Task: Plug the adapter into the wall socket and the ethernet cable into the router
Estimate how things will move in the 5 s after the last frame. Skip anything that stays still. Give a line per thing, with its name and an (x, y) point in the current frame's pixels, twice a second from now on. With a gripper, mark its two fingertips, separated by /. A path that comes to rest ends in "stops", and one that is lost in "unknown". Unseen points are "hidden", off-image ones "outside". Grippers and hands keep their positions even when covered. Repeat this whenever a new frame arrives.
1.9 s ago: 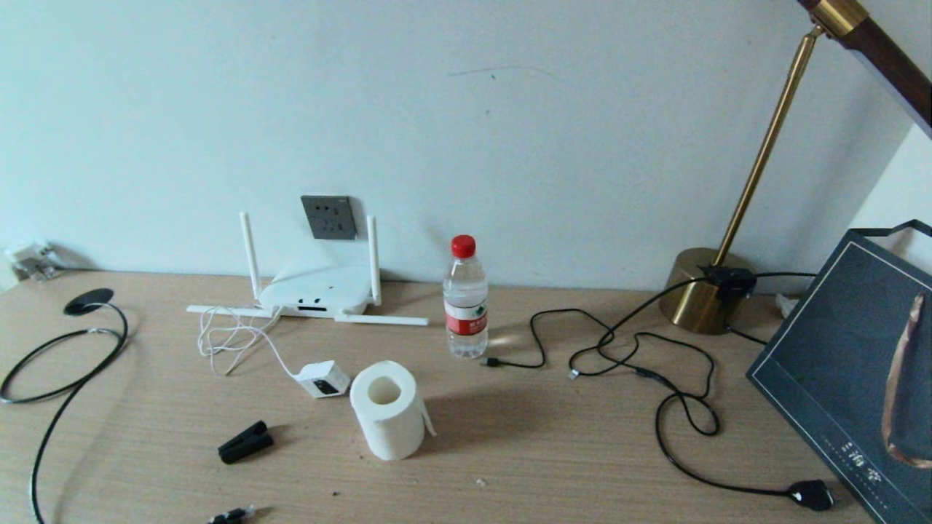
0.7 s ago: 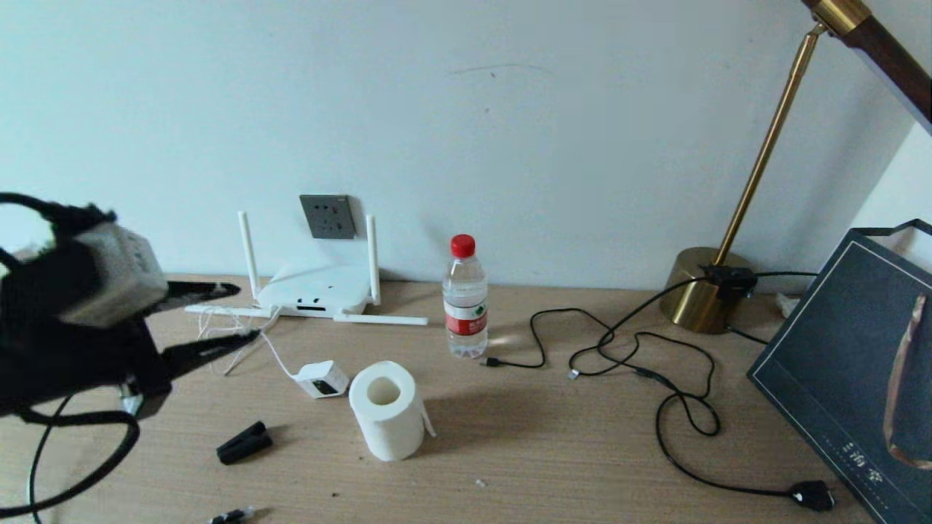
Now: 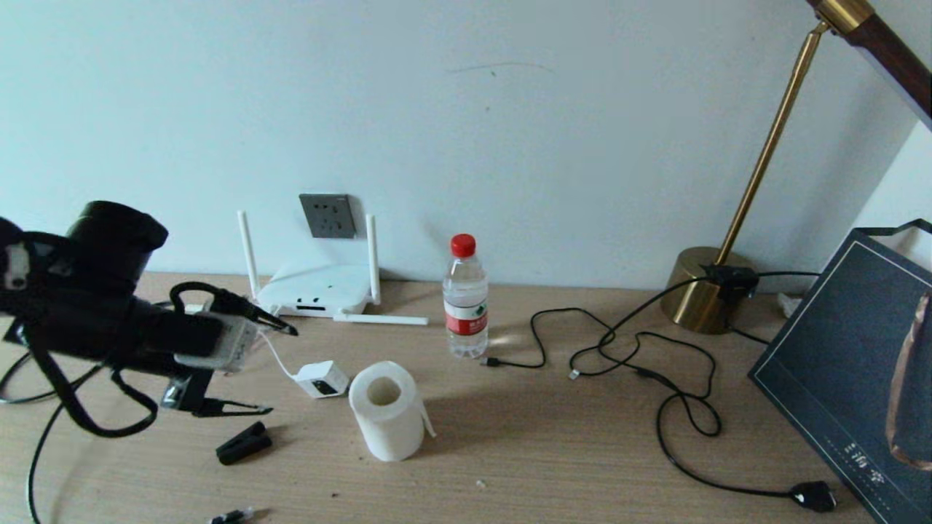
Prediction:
black robot gripper: (299, 333)/(272, 409) (323, 336)/(293, 406) (341, 348)/(310, 415) (346, 358)/(313, 425) (344, 369)/(317, 422) (340, 382)/(323, 414) (336, 384)/(320, 412) (338, 378)/(316, 424) (342, 365)/(316, 429) (346, 365)/(319, 428) (346, 367)/(322, 424)

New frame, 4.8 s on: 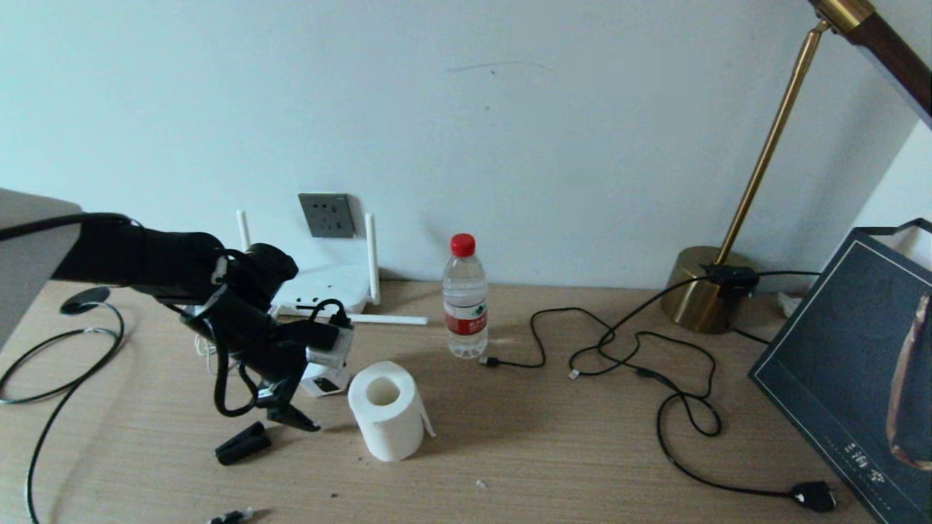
white power adapter: (320, 380) (321, 381) (321, 382) (314, 394) (290, 426) (266, 458) (144, 494) (36, 509) (52, 492) (73, 505) (105, 493)
black robot gripper: (348, 365)/(320, 428) (344, 369)/(323, 418) (339, 372)/(326, 408) (329, 384)/(320, 414) (307, 412)/(298, 450) (284, 440)/(275, 486) outside outside (62, 481)/(92, 489) (70, 488)/(102, 498) outside

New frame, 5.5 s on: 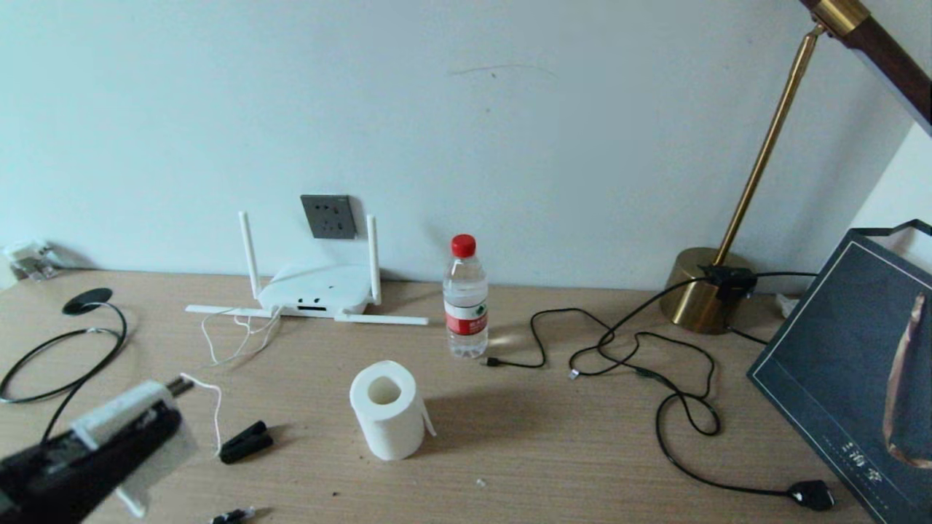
white power adapter: (135, 438) (202, 345) (233, 299) (261, 256) (274, 254) (283, 263) (289, 262) (294, 249) (303, 240) (308, 234) (310, 233)
black robot gripper: (146, 406)/(178, 415) (210, 327)/(236, 333) (236, 285)/(260, 290) (260, 247)/(281, 250) (272, 245)/(292, 248) (281, 253)/(301, 256) (289, 252)/(307, 254) (294, 239)/(312, 241) (301, 232)/(320, 234) (306, 227)/(325, 228) (308, 226)/(329, 227)

